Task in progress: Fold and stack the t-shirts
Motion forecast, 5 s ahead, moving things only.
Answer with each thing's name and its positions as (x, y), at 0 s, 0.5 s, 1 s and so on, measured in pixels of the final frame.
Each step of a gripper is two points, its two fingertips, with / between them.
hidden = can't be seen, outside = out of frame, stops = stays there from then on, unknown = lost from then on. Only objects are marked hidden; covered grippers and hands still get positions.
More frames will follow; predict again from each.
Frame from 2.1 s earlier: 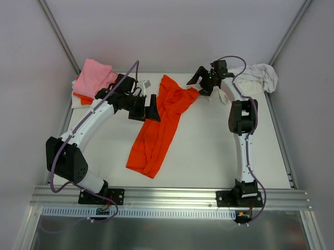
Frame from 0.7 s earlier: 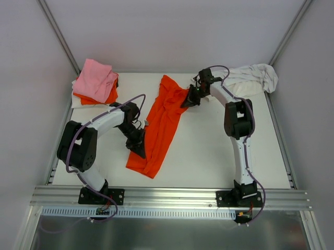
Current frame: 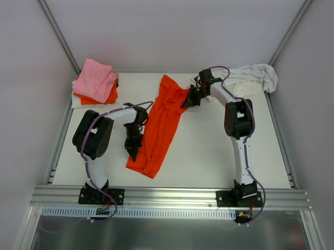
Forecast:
orange t-shirt: (161, 127) (161, 126) (163, 125) (167, 124) stops
robot's left gripper: (134, 161)/(134, 161) (133, 163)/(133, 163) (138, 164)/(138, 164) (152, 166)/(153, 166) (157, 166)/(158, 166) (151, 130)/(168, 135) (142, 147)/(154, 147) (148, 161)/(158, 159) (145, 168)/(155, 166) (147, 170)/(156, 167) (156, 169)/(162, 168)
robot's right gripper: (182, 107)/(182, 107) (181, 108)/(181, 108) (178, 104)/(178, 104) (176, 102)/(176, 102) (171, 92)/(178, 100) (192, 82)/(205, 88) (197, 149)/(212, 154) (190, 157)/(205, 160) (182, 165)/(197, 166) (175, 167)/(189, 168) (178, 167)/(182, 167)

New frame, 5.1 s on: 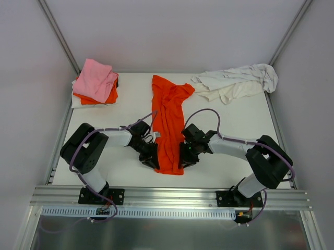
robot's left gripper: (158, 168)/(160, 168) (158, 168)/(159, 168) (159, 166)/(159, 166) (158, 163)/(159, 163) (163, 153)/(163, 153) (156, 144)/(156, 144) (161, 135)/(161, 135) (147, 123)/(161, 116) (145, 118)/(159, 112) (144, 144)/(157, 138) (148, 149)/(160, 145)
robot's right gripper: (179, 167)/(181, 167) (180, 167)/(180, 167) (184, 169)/(184, 169) (189, 174)/(189, 174) (182, 156)/(182, 156) (187, 143)/(187, 143) (187, 134)/(187, 134) (179, 114)/(189, 116) (184, 119)/(198, 123) (186, 140)/(200, 143) (179, 145)/(192, 148)

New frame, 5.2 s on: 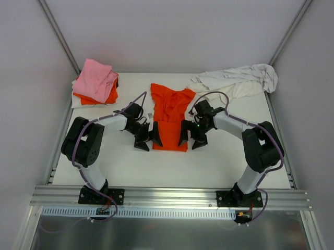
orange t-shirt: (171, 117) (171, 117) (171, 117) (171, 117) (171, 117) (172, 121) (174, 127) (174, 126) (173, 123) stops
robot's left gripper: (149, 150)/(162, 145) (151, 148)/(164, 144) (153, 146)/(165, 143) (155, 146)/(165, 143) (159, 146)/(160, 146) (159, 147)/(160, 147) (158, 150)/(158, 150) (163, 133)/(164, 132) (158, 113)/(161, 110) (154, 108)/(165, 99) (150, 115)/(161, 108)
robot's right gripper: (179, 145)/(192, 148) (179, 149)/(192, 152) (178, 148)/(189, 151) (178, 147)/(184, 149) (180, 148)/(180, 148) (186, 154)/(186, 154) (190, 157)/(190, 157) (191, 140)/(191, 140) (185, 116)/(187, 117) (187, 102)/(201, 108) (194, 113)/(208, 118)

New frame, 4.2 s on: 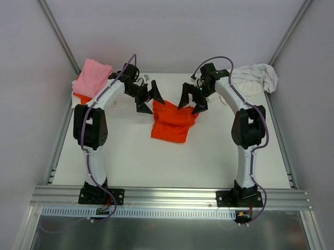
orange t-shirt: (173, 122) (173, 122) (173, 122) (173, 122) (173, 122) (173, 122) (172, 121) (173, 123) (173, 126) (170, 134) (168, 143)
robot's left gripper: (153, 113)/(165, 104) (152, 115)/(164, 106) (150, 114)/(162, 107) (156, 120)/(167, 114) (159, 113)/(170, 108) (165, 113)/(166, 112) (164, 116)/(164, 116) (160, 121)/(161, 121) (156, 139)/(156, 139) (144, 160)/(154, 154) (142, 163)/(153, 156)
robot's right gripper: (179, 109)/(192, 114) (191, 107)/(205, 112) (192, 113)/(206, 118) (181, 112)/(194, 117) (178, 110)/(190, 115) (180, 115)/(186, 118) (184, 122)/(185, 122) (191, 131)/(191, 131) (189, 146)/(189, 146) (170, 159)/(181, 162) (177, 166)/(193, 167)

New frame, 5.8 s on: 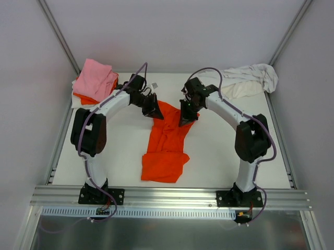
orange t-shirt: (168, 143) (168, 143) (168, 143) (168, 143) (168, 143) (169, 137) (173, 128) (173, 124) (172, 120) stops
robot's left gripper: (164, 118)/(164, 118) (162, 125)/(162, 125) (161, 129)/(162, 129) (158, 131)/(159, 131) (159, 131)/(159, 131) (163, 124)/(163, 124) (163, 116)/(164, 116) (160, 108)/(173, 105) (155, 97)/(169, 95) (148, 137)/(161, 133) (150, 135)/(162, 131)
robot's right gripper: (179, 126)/(179, 126) (176, 124)/(176, 124) (179, 132)/(179, 132) (180, 130)/(180, 130) (180, 130)/(180, 130) (180, 122)/(180, 122) (184, 110)/(184, 110) (176, 102)/(187, 107) (187, 109)/(200, 114) (186, 138)/(201, 141) (183, 140)/(196, 142)

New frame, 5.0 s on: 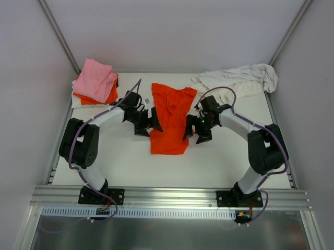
robot's left gripper: (150, 135)/(162, 131) (150, 139)/(162, 135) (150, 139)/(162, 135) (150, 137)/(162, 133) (150, 137)/(162, 133) (150, 136)/(162, 133) (150, 136)/(163, 132) (150, 136)/(164, 132) (148, 149)/(161, 145) (150, 151)/(163, 146) (153, 151)/(165, 146)
robot's right gripper: (183, 140)/(196, 142) (181, 135)/(192, 137) (180, 135)/(191, 137) (179, 136)/(188, 139) (180, 134)/(180, 134) (174, 131)/(174, 131) (169, 136)/(180, 138) (175, 138)/(189, 139) (185, 150)/(200, 151) (177, 149)/(192, 151) (174, 147)/(187, 149)

